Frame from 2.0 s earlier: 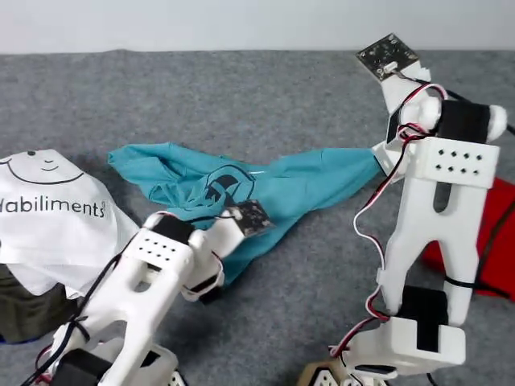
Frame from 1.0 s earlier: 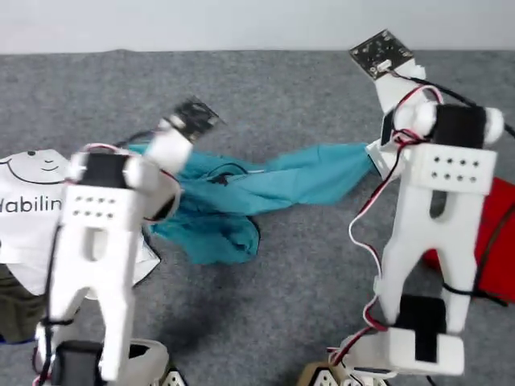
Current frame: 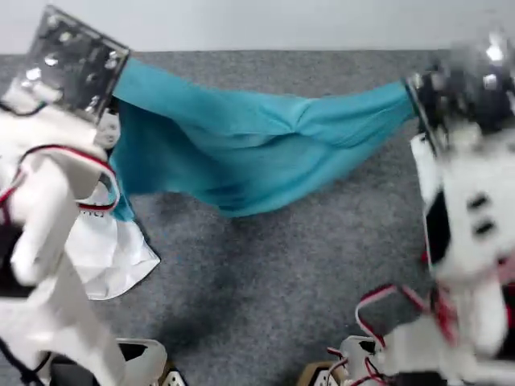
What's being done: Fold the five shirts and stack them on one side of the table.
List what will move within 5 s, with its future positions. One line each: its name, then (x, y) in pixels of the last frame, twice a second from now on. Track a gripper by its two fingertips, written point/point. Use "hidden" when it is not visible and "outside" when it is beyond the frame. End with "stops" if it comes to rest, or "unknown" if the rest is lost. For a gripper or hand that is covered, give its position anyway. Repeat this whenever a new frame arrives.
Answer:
teal T-shirt: (245, 141) (251, 179) (178, 254) (172, 259) (169, 261) (169, 261) (169, 261) (171, 258) (172, 255) (178, 246) (203, 212)
left gripper: (111, 80)/(117, 72) (76, 92)/(82, 83) (94, 161)/(100, 155) (75, 196)/(78, 189) (61, 220)/(64, 213) (62, 224)/(64, 216) (62, 224)/(64, 216) (63, 224)/(65, 216) (63, 224)/(66, 216) (72, 221)/(74, 214) (113, 208)/(116, 201)
right gripper: (420, 98)/(417, 89) (513, 120)/(513, 107) (488, 142)/(488, 125) (360, 186)/(356, 168) (249, 224)/(242, 205) (198, 244)/(187, 229) (197, 247)/(190, 238) (199, 236)/(193, 228) (201, 226)/(197, 218) (217, 201)/(213, 194) (286, 121)/(282, 113)

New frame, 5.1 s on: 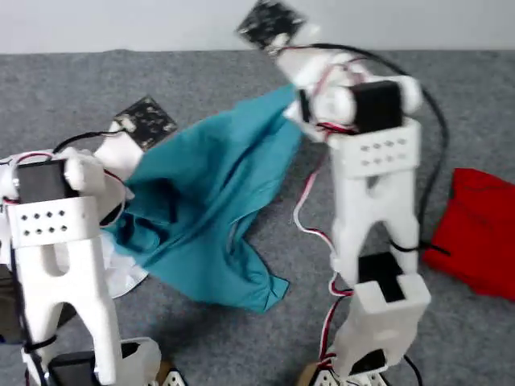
teal T-shirt: (208, 205) (237, 201) (237, 203) (237, 203) (237, 202) (237, 201) (237, 199) (240, 201) stops
left gripper: (121, 206)/(124, 199) (150, 229)/(154, 205) (173, 265)/(181, 241) (192, 264)/(199, 244) (187, 261)/(191, 254) (159, 225)/(163, 217) (133, 229)/(138, 217) (176, 244)/(182, 225) (197, 268)/(207, 249) (204, 270)/(212, 254) (204, 259)/(211, 245)
right gripper: (299, 105)/(296, 96) (332, 95)/(329, 87) (332, 95)/(329, 87) (331, 95)/(328, 87) (333, 94)/(330, 86) (341, 92)/(338, 84) (347, 92)/(344, 84) (347, 92)/(344, 84) (350, 92)/(347, 84) stops

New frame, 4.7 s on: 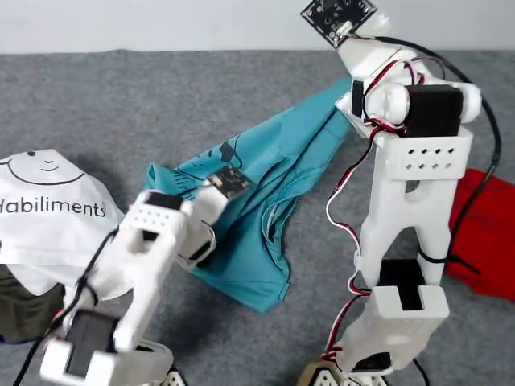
teal T-shirt: (240, 201) (243, 201) (245, 201) (247, 201) (247, 200) (248, 192) (252, 163) (268, 138) (295, 194) (301, 212) (296, 208)
left gripper: (203, 265)/(209, 251) (205, 255)/(212, 241) (208, 245)/(214, 231) (208, 237)/(214, 226) (202, 224)/(206, 218) (179, 188)/(183, 182) (116, 112)/(119, 105) (68, 80)/(71, 70) (78, 124)/(81, 112) (146, 167)/(151, 159) (153, 149)/(157, 142)
right gripper: (351, 92)/(348, 84) (351, 92)/(348, 84) (351, 92)/(348, 84) (351, 92)/(348, 84) (351, 92)/(348, 84) (355, 87)/(352, 79) (392, 61)/(388, 50) (485, 40)/(484, 25) (506, 104)/(508, 88) (476, 86)/(475, 74) (440, 90)/(439, 80)

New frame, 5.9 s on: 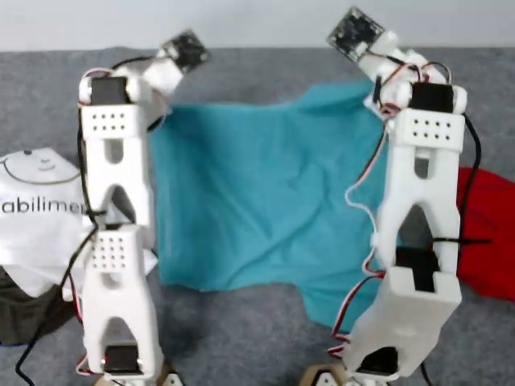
teal T-shirt: (288, 199) (288, 218) (288, 231) (288, 240) stops
left gripper: (165, 117)/(168, 112) (171, 160)/(174, 154) (170, 232)/(173, 226) (169, 255)/(172, 248) (166, 238)/(170, 224) (164, 220)/(169, 201) (181, 216)/(187, 199) (198, 212)/(204, 196) (226, 218)/(233, 203) (272, 239)/(277, 224) (318, 261)/(322, 246)
right gripper: (375, 98)/(373, 91) (378, 138)/(376, 130) (385, 180)/(383, 172) (383, 227)/(382, 218) (378, 215)/(376, 201) (372, 203)/(369, 185) (371, 200)/(368, 183) (369, 198)/(367, 181) (377, 199)/(375, 181) (400, 202)/(396, 185) (422, 206)/(417, 190)

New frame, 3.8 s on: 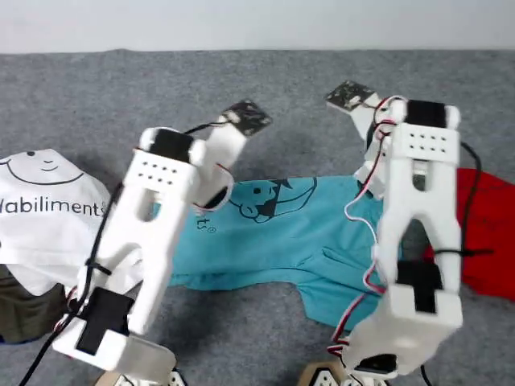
left gripper: (208, 209)/(215, 195) (254, 231)/(259, 216) (300, 252)/(304, 237) (336, 270)/(339, 255) (333, 272)/(336, 258) (330, 273)/(333, 261) (324, 262)/(328, 254) (314, 244)/(319, 236) (317, 261)/(321, 250) (320, 256)/(324, 247) (340, 249)/(343, 238)
right gripper: (369, 197)/(366, 179) (391, 201)/(387, 184) (413, 204)/(409, 188) (430, 207)/(426, 191) stops

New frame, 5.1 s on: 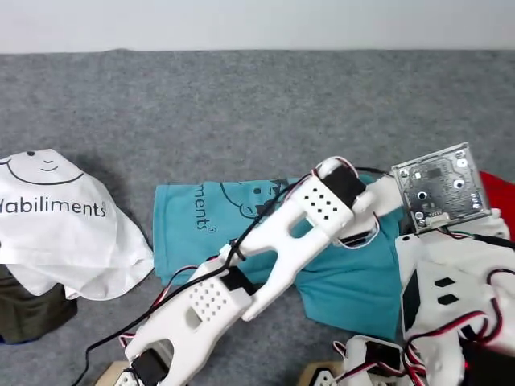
teal T-shirt: (288, 240) (288, 240) (288, 240) (288, 240) (288, 240) (288, 239) (286, 237) (284, 235) (277, 229) stops
left gripper: (344, 248)/(348, 236) (340, 243)/(344, 232) (335, 239)/(340, 228) (336, 263)/(341, 252) (338, 295)/(342, 282) (341, 318)/(344, 304) (349, 307)/(352, 297) (357, 296)/(360, 289) (326, 246)/(329, 239) (317, 236)/(320, 228) (317, 224)/(319, 209)

